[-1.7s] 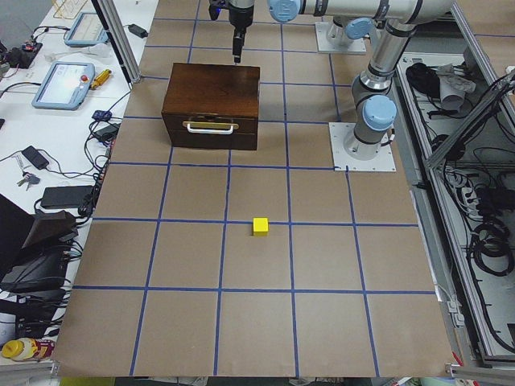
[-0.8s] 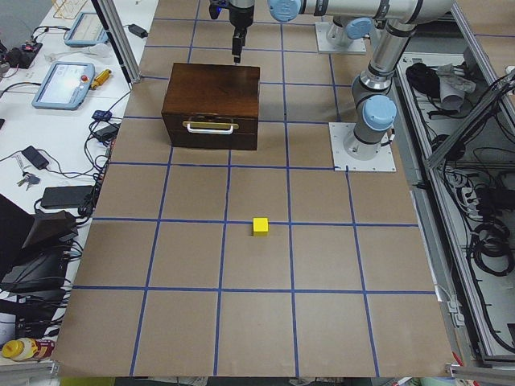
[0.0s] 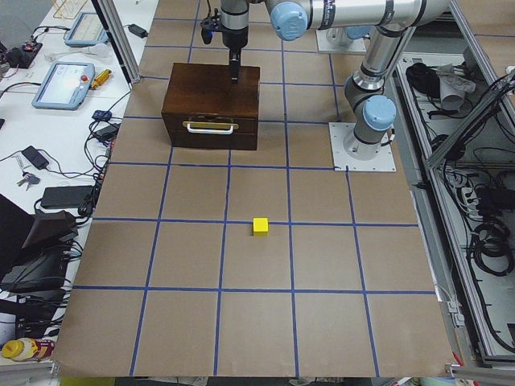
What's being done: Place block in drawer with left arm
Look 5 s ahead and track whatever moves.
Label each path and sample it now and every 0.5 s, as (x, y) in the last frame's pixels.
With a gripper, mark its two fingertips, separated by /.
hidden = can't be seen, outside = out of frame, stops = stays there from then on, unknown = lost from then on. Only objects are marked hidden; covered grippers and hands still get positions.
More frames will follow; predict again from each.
robot's left gripper: (235, 83)/(237, 66) (235, 103)/(237, 84) (235, 137)/(238, 116) (221, 157)/(225, 135) (209, 178)/(213, 155) (204, 168)/(207, 145) (203, 154)/(205, 131) (205, 151)/(207, 129) (208, 151)/(210, 128) stops

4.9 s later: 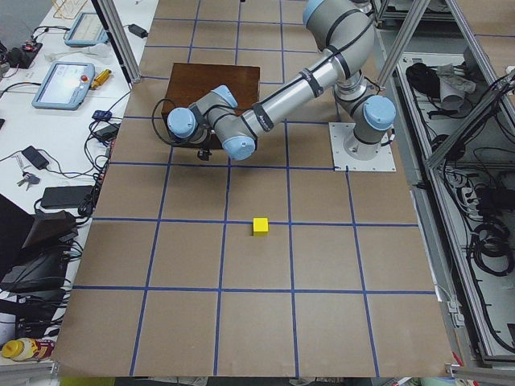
wooden drawer with white handle: (212, 113) (211, 117) (211, 121) (210, 129) (210, 138) (209, 144) stops
robot's left gripper: (210, 154)/(212, 132) (209, 156)/(211, 134) (211, 166)/(211, 143) (212, 175)/(212, 152) (216, 186)/(215, 162) (217, 192)/(216, 168) (214, 190)/(213, 165) (221, 168)/(219, 142) (240, 138)/(239, 112) (242, 118)/(240, 94) (225, 88)/(227, 69)

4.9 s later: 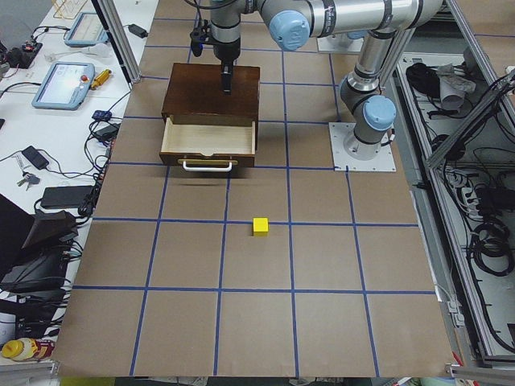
robot's left gripper: (227, 92)/(229, 73) (224, 75)/(227, 58) (225, 70)/(228, 54) (225, 69)/(228, 53) (223, 76)/(227, 60) (224, 104)/(232, 86) (232, 144)/(246, 125) (236, 173)/(258, 158) (234, 196)/(261, 193) (235, 212)/(261, 215) (247, 224)/(272, 226)

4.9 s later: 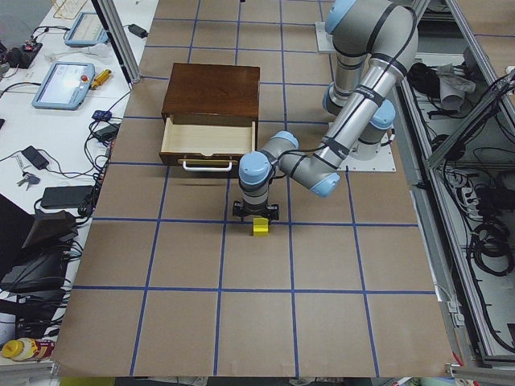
yellow block: (260, 227) (260, 227) (260, 227) (260, 227) (260, 227) (258, 227) (258, 228) (239, 203) (215, 173) (204, 141) (200, 127)
robot's left gripper: (246, 223)/(271, 225) (250, 228)/(274, 229) (249, 229)/(272, 229) (249, 230)/(271, 230) (250, 230)/(270, 230) (253, 230)/(267, 231) (253, 230)/(266, 231) (243, 226)/(258, 227) (209, 181)/(226, 183) (191, 131)/(207, 132) (196, 135)/(210, 135)

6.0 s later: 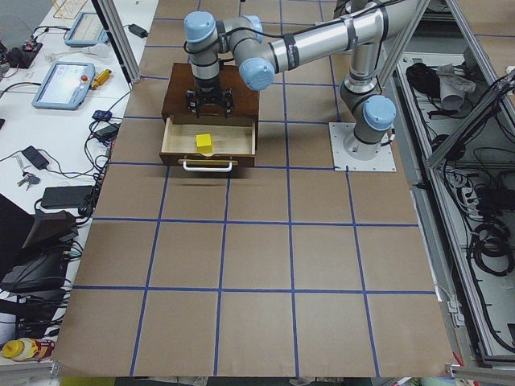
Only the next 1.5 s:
robot's left gripper: (198, 122)/(223, 122) (215, 98)/(242, 94) (219, 92)/(236, 79) (227, 73)/(232, 58)

